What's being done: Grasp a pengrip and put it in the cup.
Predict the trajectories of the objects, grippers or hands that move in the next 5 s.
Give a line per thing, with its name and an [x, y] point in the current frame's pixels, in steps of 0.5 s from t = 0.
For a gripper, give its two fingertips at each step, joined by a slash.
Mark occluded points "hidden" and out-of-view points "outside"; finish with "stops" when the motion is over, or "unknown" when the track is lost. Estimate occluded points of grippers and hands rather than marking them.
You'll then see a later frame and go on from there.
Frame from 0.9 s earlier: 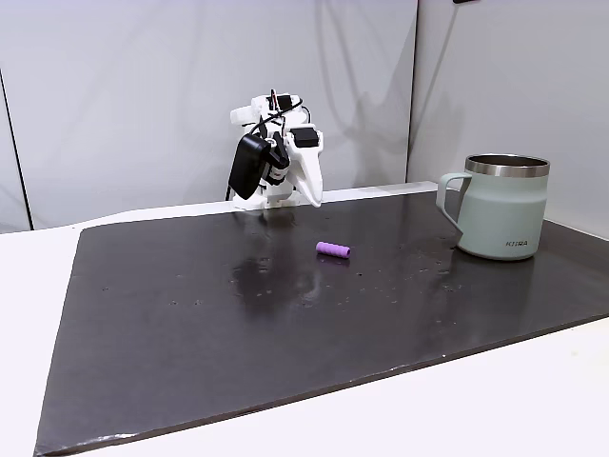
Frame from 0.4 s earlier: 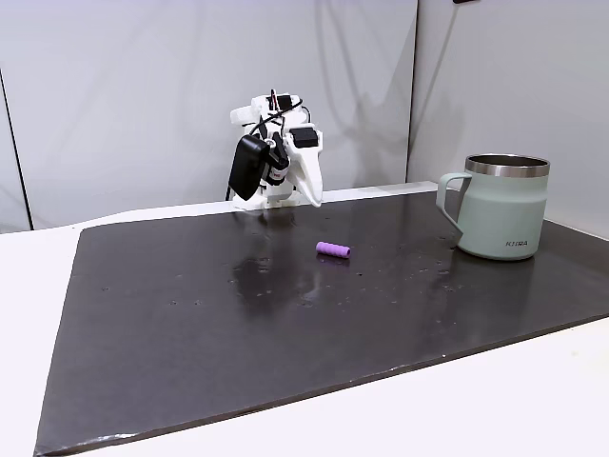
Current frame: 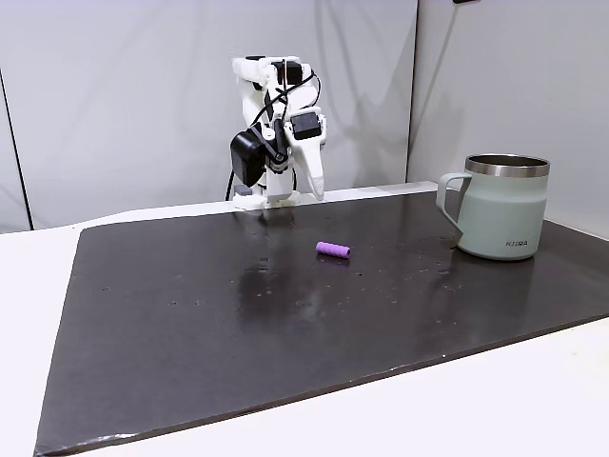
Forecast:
purple pen grip: [333, 249] [333, 249] [333, 249] [333, 249] [333, 249] [334, 249] [366, 193] [405, 125] [477, 121] [502, 126] hidden
white robot gripper: [321, 199]/[319, 197] [330, 216]/[329, 213] [335, 229]/[334, 225] [323, 237]/[330, 231] [320, 254]/[330, 245] [330, 253]/[334, 248] [366, 196]/[364, 193] [407, 127]/[401, 124] [480, 122]/[471, 122] [507, 126]/[497, 128] [535, 109]/[502, 133]

